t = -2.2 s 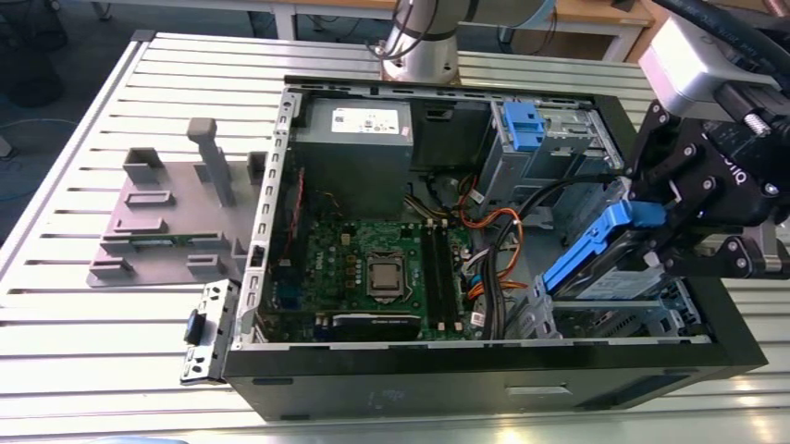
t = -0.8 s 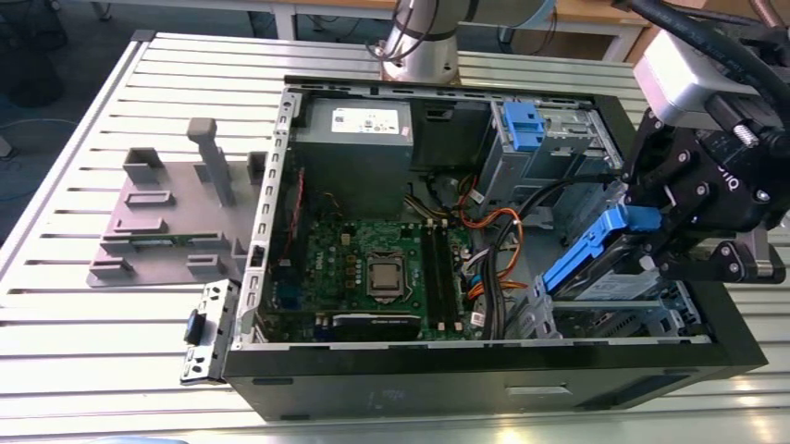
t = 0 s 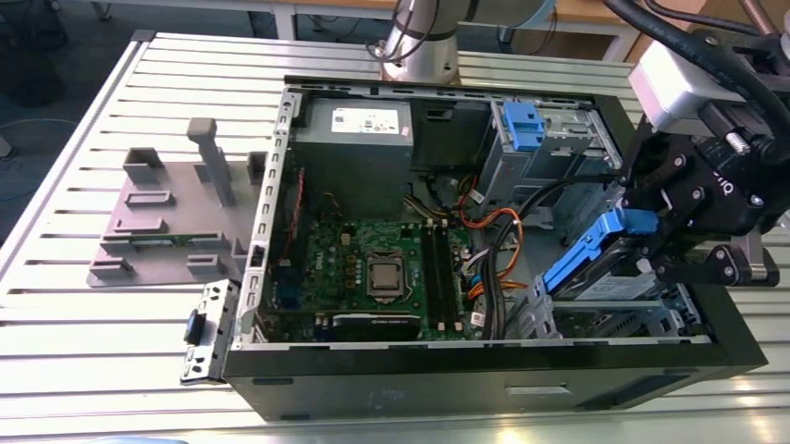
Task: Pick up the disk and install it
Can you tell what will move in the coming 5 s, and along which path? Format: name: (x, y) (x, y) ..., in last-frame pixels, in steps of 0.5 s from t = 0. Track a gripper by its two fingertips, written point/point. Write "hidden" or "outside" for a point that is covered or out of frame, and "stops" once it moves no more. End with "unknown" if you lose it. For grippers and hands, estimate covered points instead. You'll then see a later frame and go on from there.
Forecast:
hard disk in blue caddy: (600, 268) (596, 278) (590, 294) (590, 302) stops
gripper: (612, 237)/(622, 266) (611, 237)/(622, 266) (611, 235)/(623, 268) (610, 233)/(624, 270) (612, 238)/(621, 265) (615, 248)/(617, 256) (616, 252)/(616, 252) (616, 252)/(616, 253) (617, 253)/(618, 253) (621, 254)/(621, 254) (625, 255)/(625, 255)

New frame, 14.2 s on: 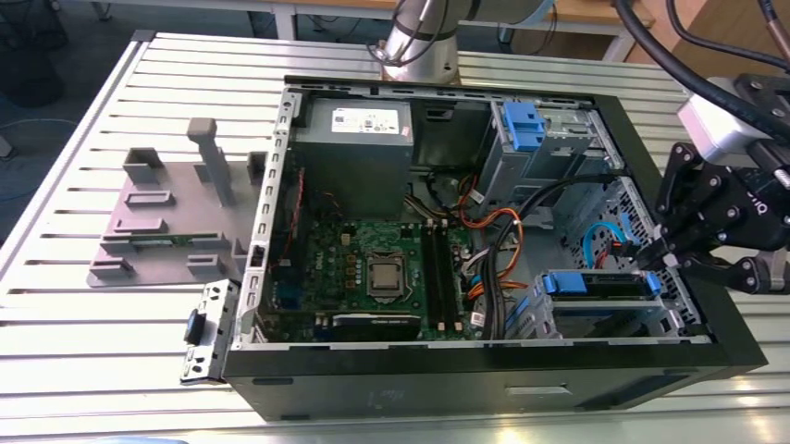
gripper: (650, 261)/(650, 262) (652, 261)/(652, 262) (654, 260)/(654, 261) (656, 260)/(656, 261) (657, 260)/(657, 261) (657, 260)/(657, 261) (657, 260)/(657, 261) (653, 251)/(661, 271) (650, 241)/(666, 279) (650, 238)/(669, 282) (654, 240)/(673, 283)

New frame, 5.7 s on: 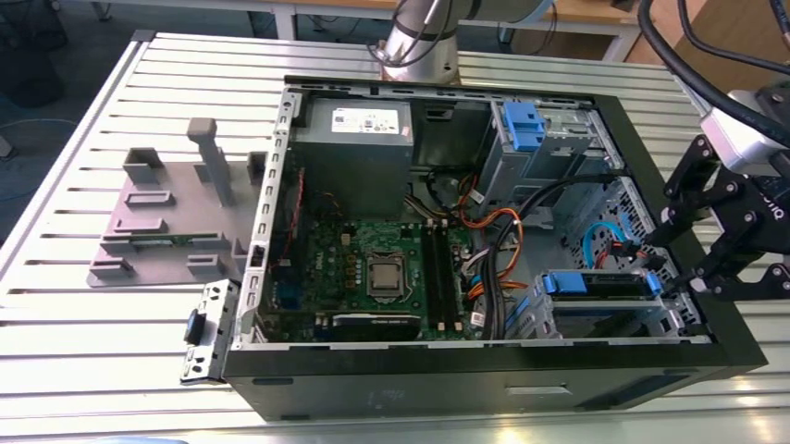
gripper: (658, 242)/(677, 285) (657, 242)/(676, 286) (656, 243)/(675, 286) (655, 244)/(674, 287) (652, 248)/(670, 290) (650, 249)/(669, 291) (645, 245)/(663, 286) (645, 245)/(663, 286) (646, 250)/(660, 282) (649, 258)/(656, 273) (651, 262)/(654, 269)

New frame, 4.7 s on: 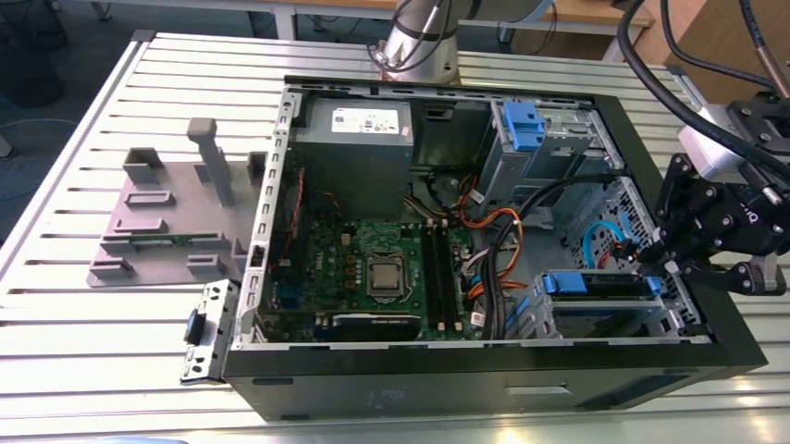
gripper: (651, 262)/(654, 269) (651, 262)/(654, 269) (651, 262)/(654, 269) (647, 259)/(650, 266) (637, 256)/(640, 263) (636, 256)/(639, 263) (634, 258)/(638, 265) (631, 260)/(634, 267) (630, 264)/(633, 271) stops

